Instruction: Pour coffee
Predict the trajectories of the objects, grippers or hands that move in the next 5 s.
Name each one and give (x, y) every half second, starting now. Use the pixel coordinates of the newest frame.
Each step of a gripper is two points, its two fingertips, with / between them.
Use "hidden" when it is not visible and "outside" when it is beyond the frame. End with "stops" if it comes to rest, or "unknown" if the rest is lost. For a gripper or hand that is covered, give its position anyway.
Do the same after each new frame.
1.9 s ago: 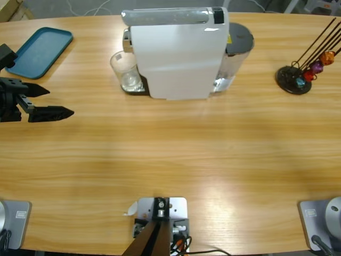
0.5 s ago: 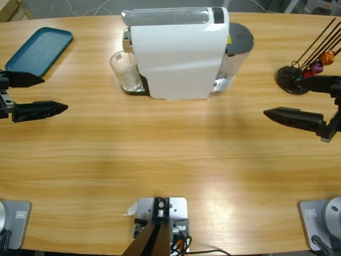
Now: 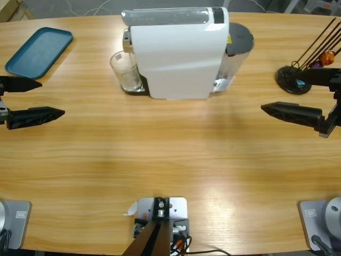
robot's left gripper: (23, 80)/(43, 109) (27, 78)/(46, 107) (29, 82)/(47, 110) (25, 82)/(42, 111) (25, 82)/(42, 112) (25, 82)/(42, 112) (25, 82)/(43, 112) (27, 83)/(45, 112) (27, 81)/(45, 110) (42, 76)/(60, 106) (72, 53)/(90, 78)
robot's right gripper: (274, 107)/(304, 77) (268, 101)/(298, 71) (267, 93)/(297, 63) (275, 98)/(305, 67) (278, 100)/(307, 69) (278, 101)/(307, 69) (278, 101)/(307, 69) (277, 102)/(306, 70) (277, 103)/(305, 71) (276, 104)/(305, 71) (273, 109)/(301, 77)

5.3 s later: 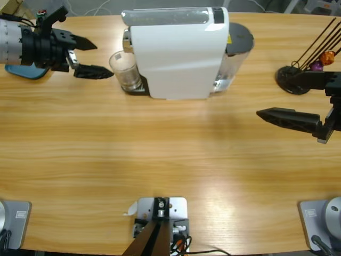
clear glass cup: (126, 71) (126, 71) (126, 71) (126, 71) (123, 69) (106, 63) (66, 45) (36, 33) (42, 39) stops
robot's left gripper: (86, 40)/(100, 67) (102, 42)/(115, 67) (110, 41)/(122, 64) (120, 55)/(125, 67) (124, 63)/(124, 63) (103, 53)/(103, 53) (25, 26)/(25, 26) (30, 31)/(30, 31) (23, 34)/(46, 35) (21, 22)/(47, 27) (12, 91)/(27, 119)
robot's right gripper: (270, 113)/(298, 81) (262, 120)/(288, 89) (260, 121)/(286, 91) (256, 126)/(282, 95) (255, 125)/(281, 95) (267, 126)/(292, 93) (269, 126)/(294, 93) (268, 126)/(293, 93) (269, 128)/(294, 95) (278, 121)/(306, 88) (291, 118)/(321, 87)

